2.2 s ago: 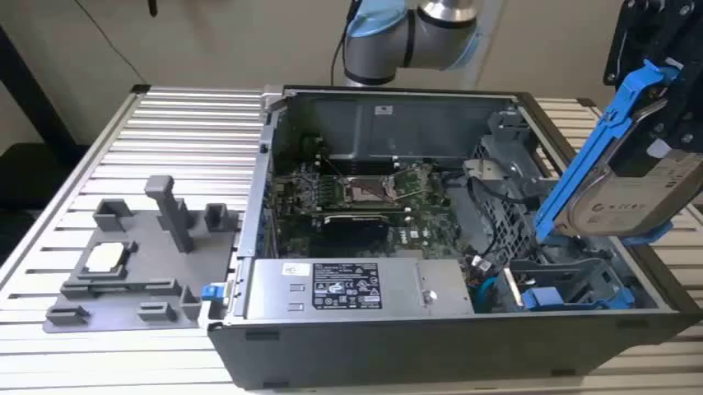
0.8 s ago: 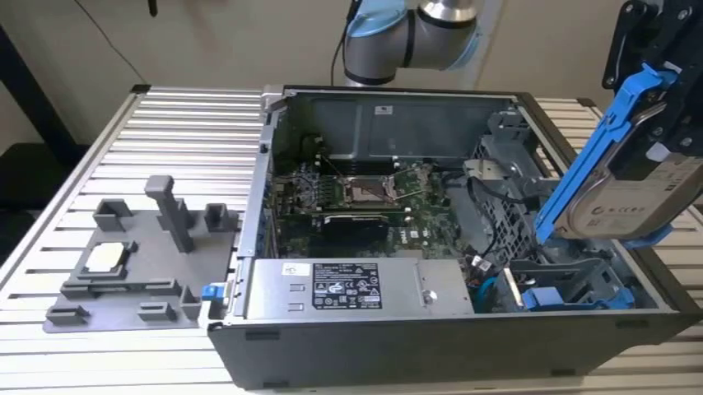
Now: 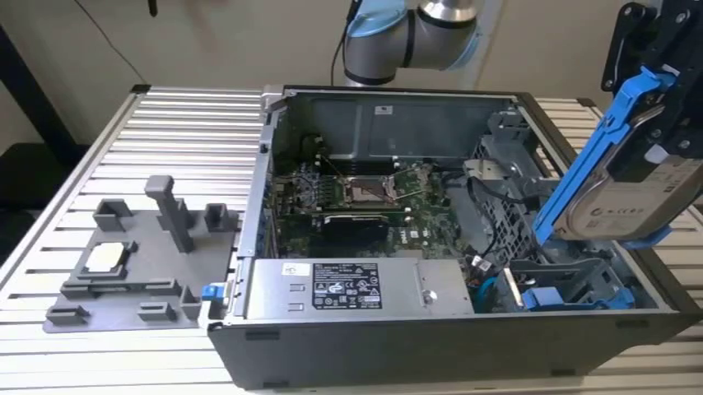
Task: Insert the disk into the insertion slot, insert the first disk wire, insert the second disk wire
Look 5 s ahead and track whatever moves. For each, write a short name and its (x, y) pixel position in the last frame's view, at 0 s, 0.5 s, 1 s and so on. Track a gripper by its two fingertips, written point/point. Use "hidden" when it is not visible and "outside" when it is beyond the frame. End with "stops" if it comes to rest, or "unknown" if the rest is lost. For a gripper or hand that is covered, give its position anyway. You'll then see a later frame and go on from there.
hard disk in blue caddy: (644, 168) (643, 170) (641, 172) (640, 173) (639, 176) (637, 179) (635, 182) (632, 187) (630, 191) (627, 195) (624, 199)
gripper: (605, 161)/(623, 181) (604, 162)/(622, 182) (602, 164)/(620, 184) (602, 165)/(620, 185) (601, 166)/(619, 186) (598, 170)/(616, 190) (596, 174)/(613, 194) (593, 177)/(610, 197) (591, 181)/(608, 201) (589, 185)/(605, 205) (587, 189)/(602, 209)

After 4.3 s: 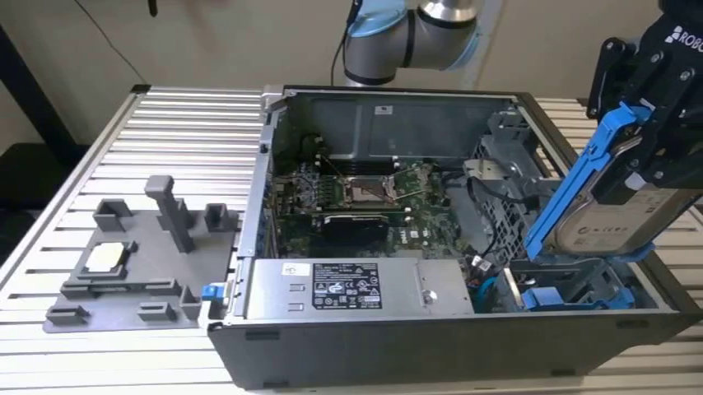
hard disk in blue caddy: (628, 193) (626, 197) (623, 202) (620, 206) (617, 211) (614, 215) (610, 219) (606, 224) (603, 228) (600, 232) (598, 236)
gripper: (590, 184)/(606, 204) (587, 188)/(603, 208) (586, 192)/(601, 212) (584, 195)/(599, 215) (582, 200)/(597, 220) (579, 205)/(594, 225) (577, 210)/(591, 230) (573, 214)/(587, 234) (570, 219)/(584, 239) (568, 223)/(581, 243) (566, 227)/(579, 246)

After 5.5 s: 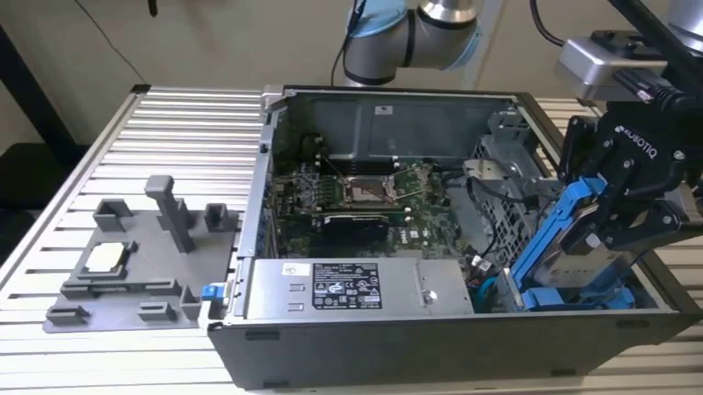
hard disk in blue caddy: (594, 240) (591, 245) (588, 248) (586, 253) stops
gripper: (561, 233)/(574, 252) (557, 238)/(569, 258) (554, 242)/(566, 261) (554, 242)/(566, 262) (552, 235)/(571, 267) (552, 235)/(571, 266) (554, 240)/(567, 262) (554, 241)/(566, 260) (552, 240)/(564, 261) (551, 237)/(566, 263) (548, 232)/(568, 267)

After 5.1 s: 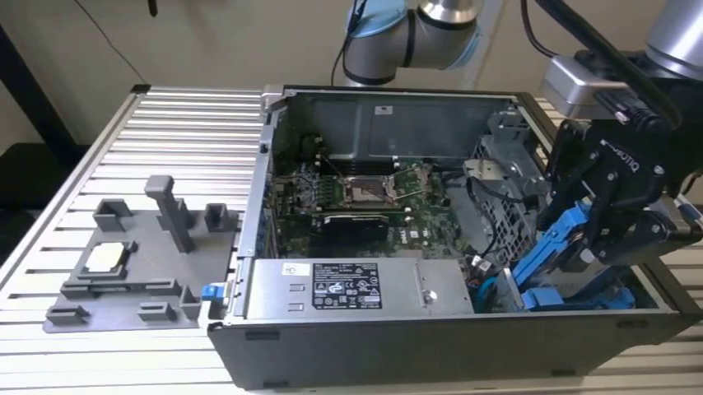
hard disk in blue caddy: (584, 257) (583, 254) (582, 252) (580, 250) (569, 268) (556, 290) stops
gripper: (547, 230)/(569, 268) (548, 236)/(563, 262) (548, 239)/(560, 258) (546, 237)/(557, 256) (545, 236)/(557, 257) (545, 233)/(559, 259) (549, 233)/(564, 259) (555, 233)/(571, 259) (564, 233)/(581, 259) (572, 233)/(589, 258) (579, 232)/(597, 258)

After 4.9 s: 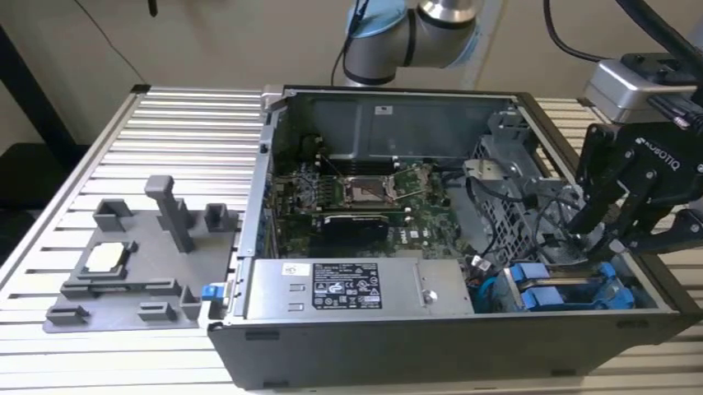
gripper: (577, 232)/(595, 258) (585, 232)/(603, 257) (592, 231)/(611, 256) (600, 230)/(620, 255) (608, 229)/(629, 253) (611, 225)/(632, 249) (610, 219)/(631, 242) (610, 216)/(631, 239) stops

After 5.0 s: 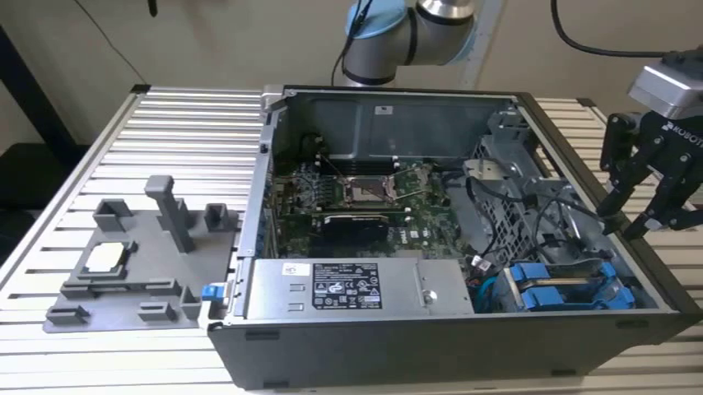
gripper: (606, 214)/(629, 235) (604, 213)/(627, 235) (604, 213)/(626, 235) (605, 216)/(627, 236) (612, 223)/(619, 229) (612, 223)/(619, 229) (612, 223)/(619, 230) (610, 226)/(617, 233) (608, 229)/(614, 236) (603, 230)/(610, 237) (601, 231)/(608, 238)

